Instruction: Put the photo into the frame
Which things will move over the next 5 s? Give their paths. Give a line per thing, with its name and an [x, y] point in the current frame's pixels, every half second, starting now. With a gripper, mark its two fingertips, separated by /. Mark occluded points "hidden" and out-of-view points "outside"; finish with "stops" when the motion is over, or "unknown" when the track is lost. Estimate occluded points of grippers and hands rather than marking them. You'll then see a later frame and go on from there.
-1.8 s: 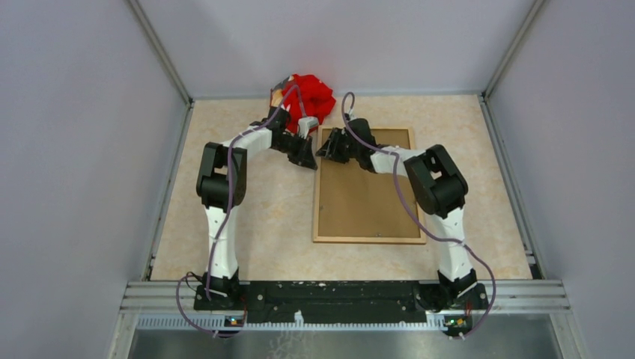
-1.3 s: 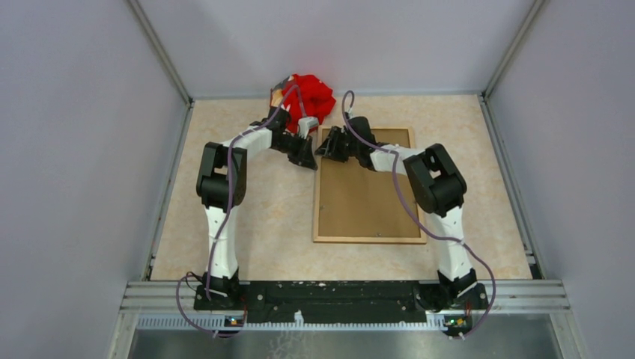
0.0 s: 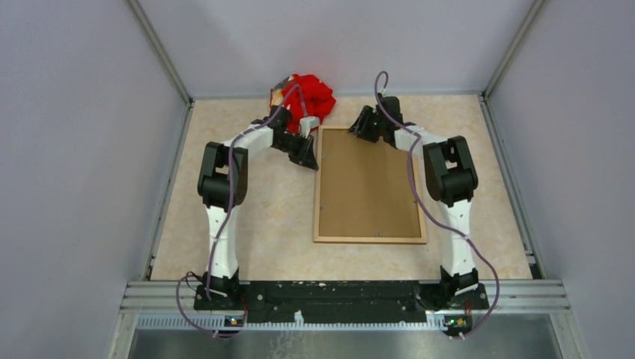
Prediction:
wooden picture frame: [368, 183] [368, 183] [368, 183] [368, 183] [368, 183] [368, 183] [364, 186] [358, 189] stops
robot's left gripper: [317, 168]/[319, 169] [317, 169]/[318, 169] [317, 169]/[318, 169] [317, 169]/[318, 169] [314, 170]/[318, 173] [306, 197]/[309, 203] [326, 213]/[327, 220] [341, 244]/[340, 255] [282, 150]/[290, 161] [271, 162]/[278, 168] [284, 180]/[289, 188]
robot's right gripper: [349, 132]/[357, 136] [347, 130]/[355, 133] [346, 129]/[353, 132] [346, 128]/[353, 132] [361, 126]/[377, 132] [406, 141]/[426, 154] [389, 130]/[407, 143] [336, 133]/[355, 140] [387, 139]/[410, 151] [411, 190]/[431, 208] [408, 188]/[428, 205]

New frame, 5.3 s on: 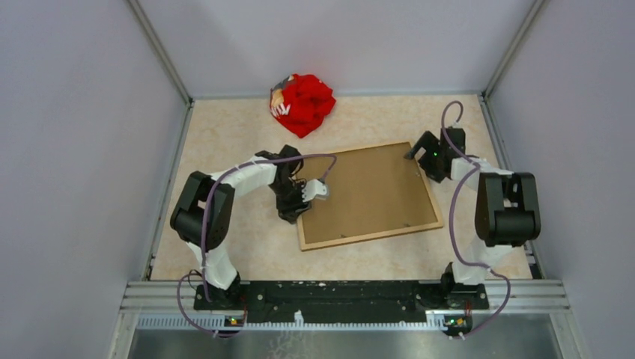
wooden picture frame: [361, 192] [357, 195] [352, 198] [353, 203] [355, 208] [357, 211] stops
robot's left gripper: [294, 213]/[294, 223] [305, 242]/[303, 253] [283, 165]/[288, 172] [289, 187]/[291, 189] [290, 204]/[291, 206] stops
robot's right gripper: [404, 158]/[423, 174] [377, 141]/[397, 152] [357, 147]/[379, 155] [317, 182]/[332, 187] [306, 188]/[319, 193] [302, 192]/[315, 198] [301, 195]/[314, 201] [299, 193]/[311, 199] [297, 193]/[310, 199] [301, 190]/[314, 195] [302, 191]/[315, 196]

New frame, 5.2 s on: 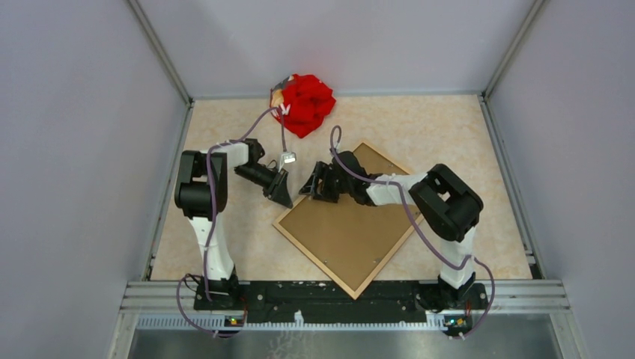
robot's left gripper: [292, 205]/[293, 206] [292, 205]/[293, 206] [291, 206]/[292, 207] [291, 206]/[292, 207] [291, 206]/[292, 207] [291, 206]/[291, 207] [291, 206]/[292, 206] [311, 170]/[314, 174] [324, 173]/[326, 175] stops
robot's right gripper: [300, 192]/[313, 197] [298, 191]/[310, 196] [296, 191]/[308, 196] [297, 190]/[310, 195] [300, 189]/[313, 194] [296, 192]/[308, 197] [305, 184]/[318, 190] [339, 155]/[352, 163] [336, 159]/[348, 166] [330, 160]/[341, 167] [330, 159]/[341, 167]

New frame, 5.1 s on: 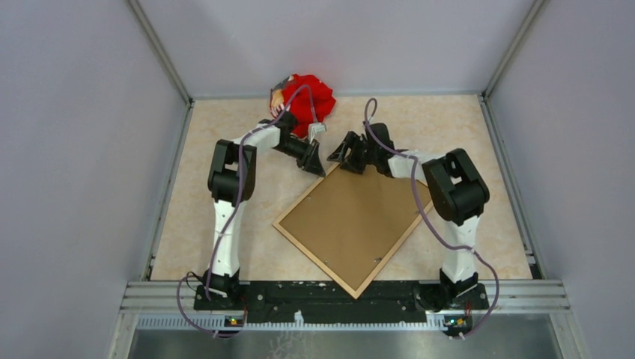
robot's left gripper: [324, 175]/[325, 176] [324, 175]/[325, 176] [323, 177]/[324, 178] [323, 177]/[324, 178] [323, 177]/[324, 178] [323, 177]/[324, 178] [323, 177]/[324, 178] [323, 177]/[324, 178] [323, 177]/[324, 179] [322, 176]/[323, 178] [299, 171]/[303, 176]
robot's right gripper: [329, 159]/[341, 166] [327, 158]/[339, 165] [369, 150]/[385, 158] [378, 164]/[393, 171] [376, 163]/[390, 169] [376, 160]/[389, 166] [377, 160]/[390, 166] [378, 162]/[392, 169] [377, 159]/[390, 166] [377, 158]/[391, 165] [378, 197]/[394, 199]

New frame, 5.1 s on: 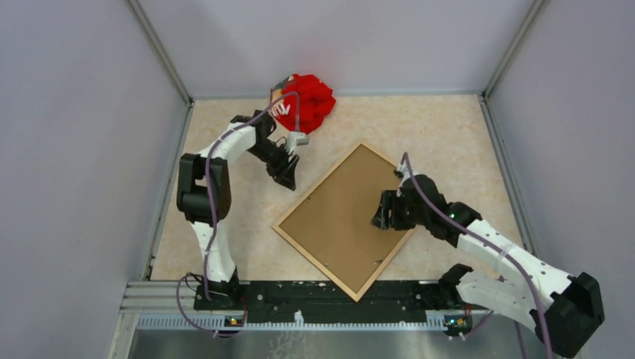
wooden picture frame: [357, 214] [357, 214] [349, 206] [334, 192] [325, 185] [325, 185] [325, 185] [325, 185] [325, 186] [324, 189] [323, 193]
robot's left gripper: [290, 182]/[295, 189] [274, 188]/[280, 194] [276, 185]/[282, 191] [255, 163]/[264, 170] [243, 197]/[250, 201] [250, 198]/[257, 202] [252, 198]/[258, 202] stops
robot's right gripper: [373, 221]/[387, 220] [375, 291]/[383, 288] [361, 285]/[368, 282] [296, 243]/[304, 240] [308, 205]/[318, 204] [313, 224]/[322, 221] [310, 224]/[318, 222] [306, 229]/[313, 226] [305, 231]/[312, 228] [303, 235]/[310, 233] [301, 238]/[308, 236]

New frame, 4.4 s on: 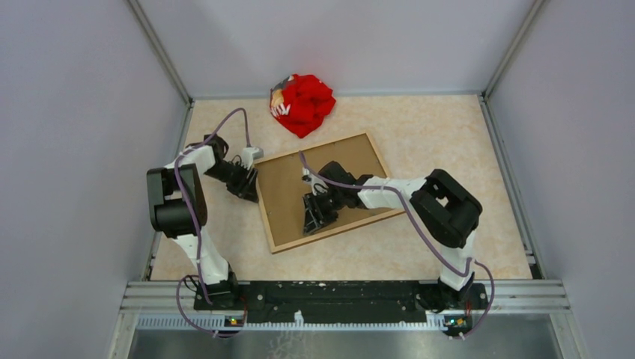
wooden picture frame: [324, 188] [324, 193] [323, 193] [323, 192] [322, 190] [322, 183] [322, 177] [322, 177] [323, 174] [323, 172] [321, 167]
robot's left gripper: [252, 197]/[258, 201] [255, 197]/[261, 200] [256, 188]/[261, 191] [256, 184]/[263, 188] [245, 177]/[256, 185] [243, 169]/[253, 186] [249, 194]/[253, 224] [261, 184]/[260, 199] [267, 181]/[266, 186] [265, 178]/[264, 183] [263, 173]/[263, 181]
robot's right gripper: [304, 234]/[311, 231] [302, 237]/[308, 235] [315, 234]/[326, 223] [328, 247]/[332, 230] [330, 236]/[330, 230] [318, 229]/[319, 228] [298, 201]/[299, 201] [295, 204]/[296, 203] [296, 201]/[305, 186] [318, 211]/[326, 187] [324, 191]/[326, 184]

